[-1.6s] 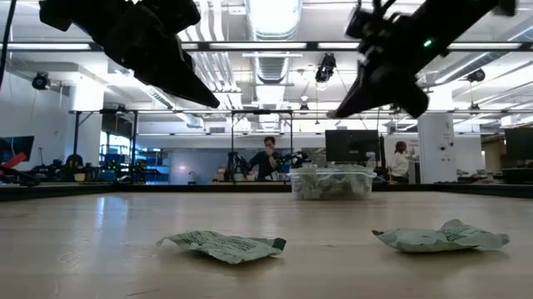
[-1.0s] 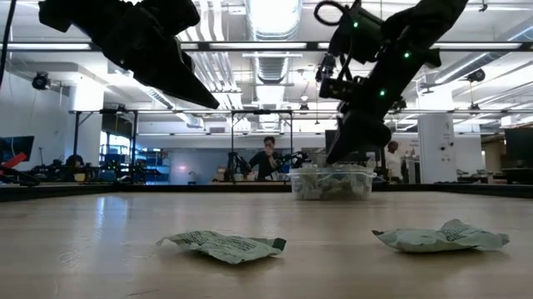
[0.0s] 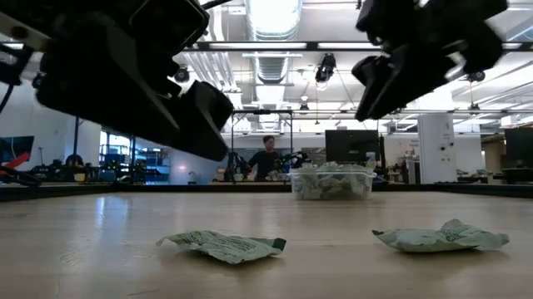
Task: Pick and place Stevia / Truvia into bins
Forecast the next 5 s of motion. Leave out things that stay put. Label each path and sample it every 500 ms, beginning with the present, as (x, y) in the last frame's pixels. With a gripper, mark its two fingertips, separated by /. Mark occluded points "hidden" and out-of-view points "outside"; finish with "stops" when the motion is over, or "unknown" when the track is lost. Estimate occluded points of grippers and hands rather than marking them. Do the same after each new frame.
green sweetener packet: (223, 247) (228, 245) (225, 243) (214, 239) (225, 232) (236, 224) (258, 203) (316, 142) (317, 150) (316, 163) (316, 163)
robot's left gripper: (217, 156)/(176, 141) (224, 227)/(178, 231) (209, 242)/(201, 244) (213, 220)/(201, 222) (229, 218)/(207, 221) (227, 239)/(202, 245) (265, 200)/(264, 200) (304, 139)/(304, 139) (309, 145)/(312, 147) (283, 128)/(289, 131) (238, 104)/(239, 102)
robot's right gripper: (370, 118)/(359, 120) (416, 97)/(399, 102) (425, 97)/(411, 102) (428, 104)/(417, 107) (428, 108)/(418, 111) (429, 112)/(420, 115) (429, 114)/(420, 116) (434, 124)/(425, 125) (432, 123)/(423, 125) (422, 101)/(410, 104) (446, 175)/(429, 178)

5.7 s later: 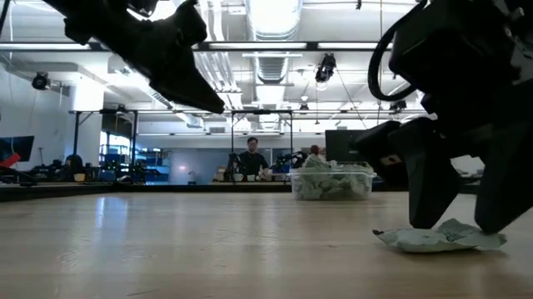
green sweetener packet: (441, 238) (434, 218) (352, 122) (342, 136) (332, 164) (338, 173) stops
robot's left gripper: (222, 109)/(223, 105) (222, 110)/(222, 106) (230, 99)/(231, 93) (238, 86)/(240, 79) (237, 88)/(239, 82) (233, 95)/(235, 89) (233, 94)/(235, 89) (228, 75)/(231, 71) (185, 58)/(185, 52) (161, 70)/(159, 64) (151, 75)/(148, 70)
robot's right gripper: (476, 224)/(421, 225) (452, 234)/(444, 234) (363, 130)/(363, 130) (346, 124)/(346, 124) (331, 162)/(331, 162) (331, 180)/(331, 180) (334, 156)/(334, 155) (347, 85)/(340, 89) (391, 51)/(383, 57) (416, 52)/(406, 61) (427, 62)/(415, 70)

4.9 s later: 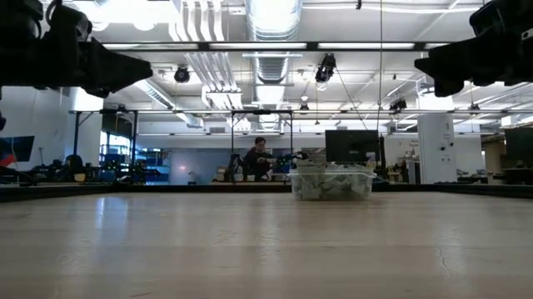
robot's left gripper: (153, 74)/(151, 68) (142, 81)/(136, 75) (142, 83)/(136, 78) (143, 86)/(136, 81) (143, 91)/(137, 87) stops
robot's right gripper: (426, 56)/(414, 65) (425, 74)/(415, 80) stops

